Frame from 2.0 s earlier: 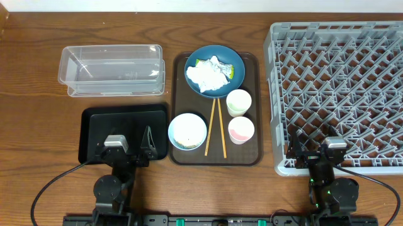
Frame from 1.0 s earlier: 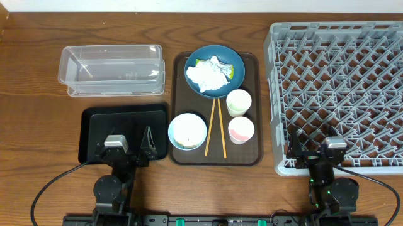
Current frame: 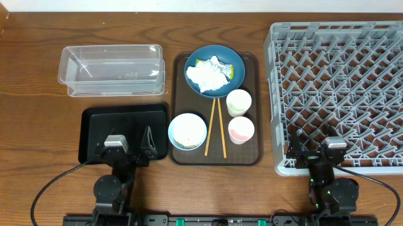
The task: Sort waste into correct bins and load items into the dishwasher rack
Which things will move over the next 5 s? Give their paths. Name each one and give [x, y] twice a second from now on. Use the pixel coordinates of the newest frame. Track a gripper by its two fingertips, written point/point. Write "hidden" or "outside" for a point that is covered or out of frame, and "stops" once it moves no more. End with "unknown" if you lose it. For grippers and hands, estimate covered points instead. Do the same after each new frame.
crumpled white napkin: [207, 75] [207, 75] [207, 75] [207, 75] [207, 75] [207, 75] [207, 75] [207, 75] hidden [201, 68] [136, 62]
robot's left gripper: [116, 129]/[148, 128] [117, 130]/[149, 129] [119, 138]/[151, 135] [124, 140]/[156, 137] [127, 141]/[158, 137] [146, 94]/[177, 93] [188, 58]/[217, 62] [208, 76]/[230, 80] [217, 80]/[217, 81] [193, 56]/[193, 56] [129, 44]/[131, 43]

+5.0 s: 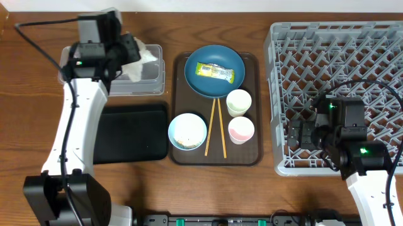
crumpled white napkin: [136, 62] [128, 73] hidden [128, 72] stops
robot's left gripper: [129, 44]/[131, 43] [122, 45]/[134, 42] [184, 53]/[202, 53] [201, 70]/[218, 63] [199, 77]/[218, 67] [206, 74]/[213, 70] [208, 71]/[209, 70] [203, 64]/[218, 59] [209, 69]/[223, 64] [216, 70]/[220, 68] [214, 73]/[214, 73]

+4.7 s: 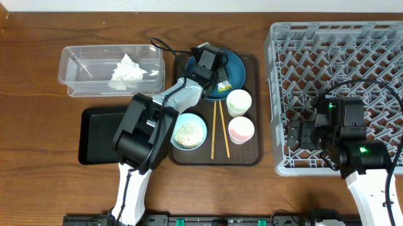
yellow-green snack wrapper: [220, 74] [200, 65] [142, 65] [136, 68] [138, 71] stops
robot's left gripper: [218, 70]/[218, 69] [200, 56]/[200, 56] [131, 52]/[131, 52] [122, 66]/[129, 57] [114, 66]/[135, 48] [156, 103]/[186, 96] [188, 123]/[213, 126] [200, 129]/[212, 132] [200, 130]/[212, 132] [204, 132]/[208, 132] [205, 132]/[206, 132]

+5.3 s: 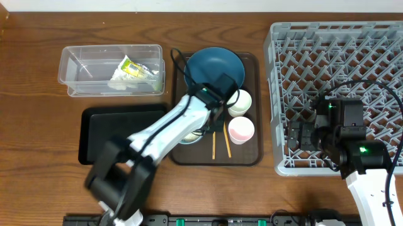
light blue bowl: [187, 126] [162, 118] [143, 126] [140, 125] [133, 121] [130, 118] [128, 116] [126, 114] [125, 113] [147, 116] [168, 122]
white rice: [188, 129] [162, 121] [142, 128] [134, 132] [128, 143] stops
robot's left gripper: [207, 126]/[207, 126] [180, 113]/[180, 112] [155, 116]/[156, 116] [141, 116]/[141, 115] [126, 112]/[126, 112] [124, 110]/[124, 110] [121, 109]/[121, 108] [119, 107]/[119, 107] [119, 106]/[119, 106] [149, 108]/[149, 108] [198, 126]/[199, 126]

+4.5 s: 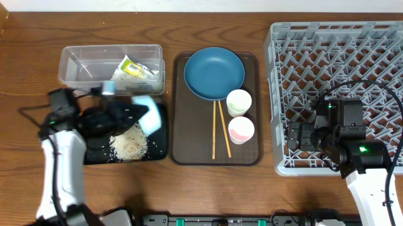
light blue bowl: [147, 116] [168, 122] [188, 129] [191, 127] stops
pink cup: [241, 131] [241, 131] [241, 131] [241, 131] [241, 131] [234, 136] [227, 127] [224, 94] [237, 109] [242, 116] [244, 113]
robot's left gripper: [149, 108]/[149, 108] [198, 126]/[199, 126] [207, 132]/[208, 133] [207, 121]/[218, 124] [224, 123]/[236, 128] [227, 134]/[229, 134] [218, 124]/[219, 124] [218, 95]/[218, 95] [235, 114]/[235, 114] [237, 116]/[237, 116] [238, 114]/[239, 113]
robot's right gripper: [286, 130]/[319, 132] [286, 130]/[319, 132] [286, 130]/[319, 132] [286, 130]/[319, 132] [286, 130]/[319, 132] [286, 131]/[319, 132] [289, 126]/[321, 128] [257, 134]/[277, 121] [248, 133]/[258, 112] [249, 132]/[251, 108] [249, 131]/[250, 109]

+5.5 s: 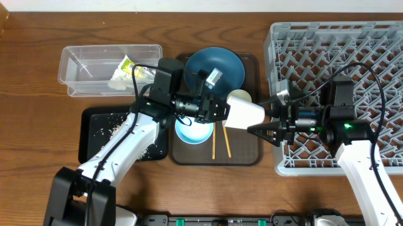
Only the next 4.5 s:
pink cup: [244, 114] [244, 113] [244, 110] [276, 97] [351, 89] [402, 108] [400, 119] [399, 130] stops
robot's left gripper: [239, 114]/[239, 114] [238, 114]/[239, 114] [230, 114]/[235, 113] [182, 115]/[191, 113] [160, 109]/[173, 108] [159, 109]/[172, 108] [158, 109]/[172, 108] [158, 109]/[173, 108] [159, 99]/[174, 98] [205, 83]/[220, 87]
robot's right gripper: [248, 129]/[249, 110] [248, 127]/[249, 111] [248, 122]/[253, 110] [278, 107]/[292, 102] [347, 98]/[367, 104] outside outside [398, 116]/outside [390, 99]/outside [341, 76]/[369, 90]

